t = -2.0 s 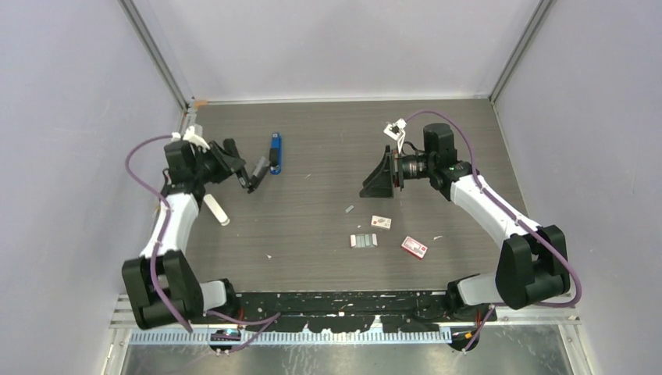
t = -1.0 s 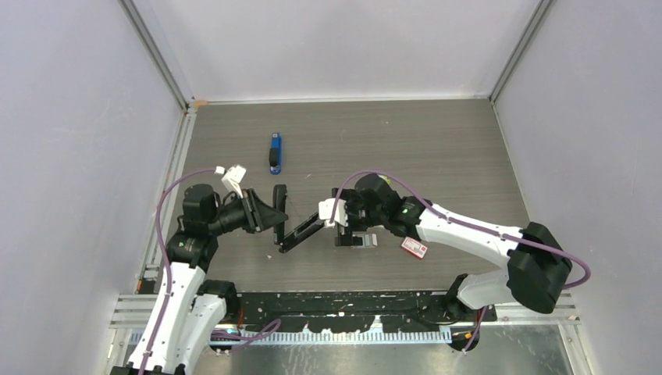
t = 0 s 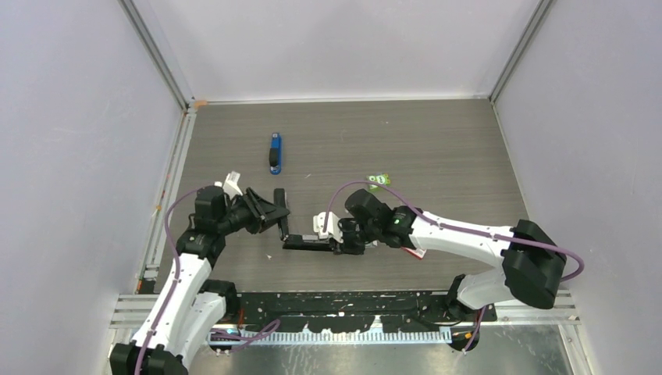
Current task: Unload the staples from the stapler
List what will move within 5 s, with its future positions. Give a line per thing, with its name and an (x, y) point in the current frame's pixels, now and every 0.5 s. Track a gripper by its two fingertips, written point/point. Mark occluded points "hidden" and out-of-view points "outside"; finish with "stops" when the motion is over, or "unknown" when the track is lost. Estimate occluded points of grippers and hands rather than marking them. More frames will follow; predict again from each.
black stapler: (298, 230) (294, 242) (295, 237) (298, 227) (292, 220) (286, 213) (280, 206) (256, 185) (250, 162) (250, 155) (250, 155)
robot's left gripper: (285, 215)/(288, 212) (272, 231)/(275, 225) (275, 224)/(278, 218) (283, 210)/(285, 205) (302, 222)/(304, 219) (301, 215)/(304, 212) (275, 198)/(281, 198) (241, 177)/(247, 176) (245, 151)/(256, 150) (244, 147)/(266, 143) (291, 193)/(309, 189)
robot's right gripper: (334, 252)/(334, 249) (325, 270)/(326, 268) (324, 268)/(325, 266) (333, 254)/(334, 252) (333, 233)/(340, 208) (352, 206)/(363, 179) (355, 210)/(363, 184) (356, 210)/(364, 184) (359, 208)/(367, 182) (364, 208)/(372, 183) (375, 223)/(378, 196)

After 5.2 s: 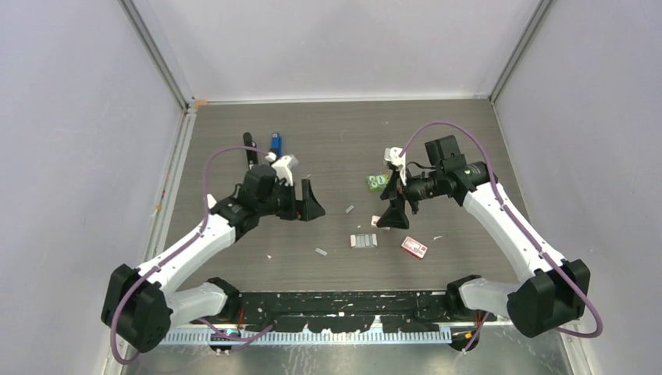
small staple strip: (350, 209) hidden (350, 209) hidden hidden hidden hidden (357, 216) (363, 204) stops
robot's left gripper: (302, 209)/(323, 211) (333, 200)/(351, 207) (343, 203)/(356, 208) (346, 203)/(357, 209) (346, 209)/(352, 212) (348, 209)/(351, 210) (346, 214)/(349, 215) (353, 223)/(354, 223) (363, 209)/(363, 209) (364, 203)/(365, 203) (364, 202)/(365, 202)
robot's right gripper: (378, 223)/(381, 197) (391, 209)/(399, 187) (391, 209)/(399, 188) (391, 209)/(399, 188) (391, 209)/(399, 188) (391, 209)/(399, 188) (387, 203)/(396, 186) (374, 184)/(379, 183) (362, 190)/(365, 190) stops

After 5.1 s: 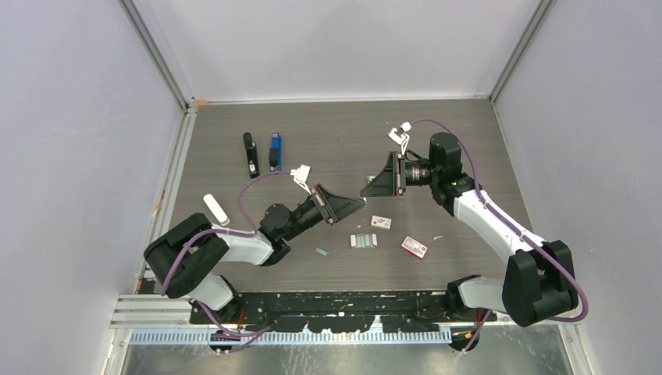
small staple strip: (364, 199) (364, 199) (369, 201) (376, 205) (382, 214) (377, 230) (370, 238) (366, 242) stops
robot's left gripper: (364, 201)/(364, 201) (364, 201)/(364, 200) (362, 204)/(363, 203) (334, 214)/(338, 214) (339, 225)/(341, 226) (351, 227)/(353, 227) (353, 236)/(354, 236) (343, 241)/(345, 241) (311, 230)/(314, 230) (297, 240)/(300, 240) (297, 242)/(300, 242)
robot's right gripper: (361, 193)/(361, 193) (360, 193)/(361, 193) (361, 198)/(362, 198) (373, 198)/(375, 196) (377, 207)/(379, 205) (372, 225)/(374, 223) (365, 232)/(367, 231) (363, 237)/(365, 235) stops

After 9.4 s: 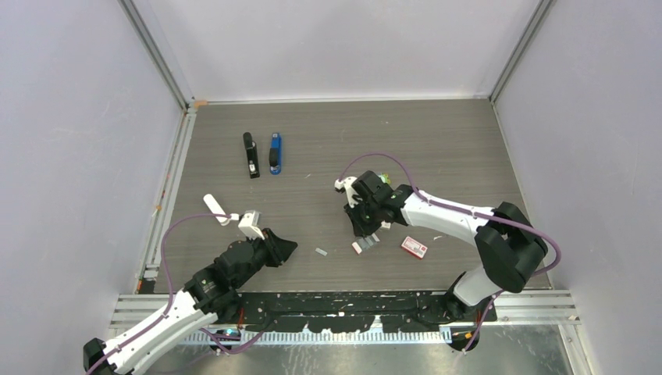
robot's left gripper: (293, 243)/(296, 243) (298, 246)/(302, 246) (299, 243)/(304, 244) (297, 244)/(303, 245) (297, 245)/(302, 245) (297, 247)/(304, 247) (300, 251)/(307, 250) (301, 254)/(325, 242) (306, 258)/(327, 244) stops
robot's right gripper: (356, 234)/(358, 232) (364, 237)/(365, 235) (364, 241)/(364, 240) (359, 248)/(360, 247) (356, 252)/(357, 251) (356, 250)/(357, 247) (363, 235)/(365, 231) (365, 230)/(368, 226) (368, 227)/(369, 224) (358, 244)/(359, 243) (358, 241)/(359, 240)

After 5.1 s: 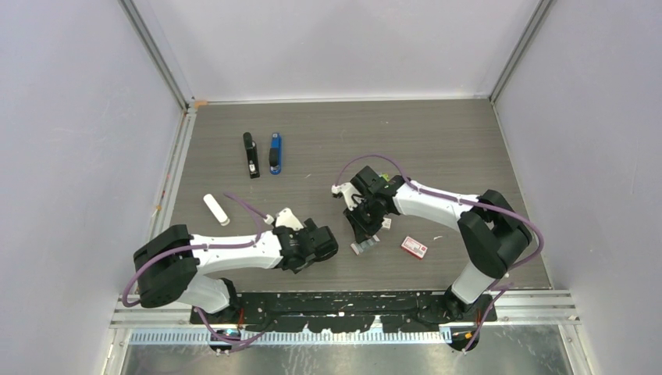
robot's right gripper: (358, 241)/(359, 240) (357, 242)/(358, 241) (356, 244)/(357, 243) (357, 244)/(358, 242) (357, 244)/(359, 242) (357, 244)/(359, 242) (360, 245)/(362, 242) (361, 245)/(363, 243) (364, 232)/(366, 229) (366, 227)/(368, 224) (368, 224)/(370, 221)

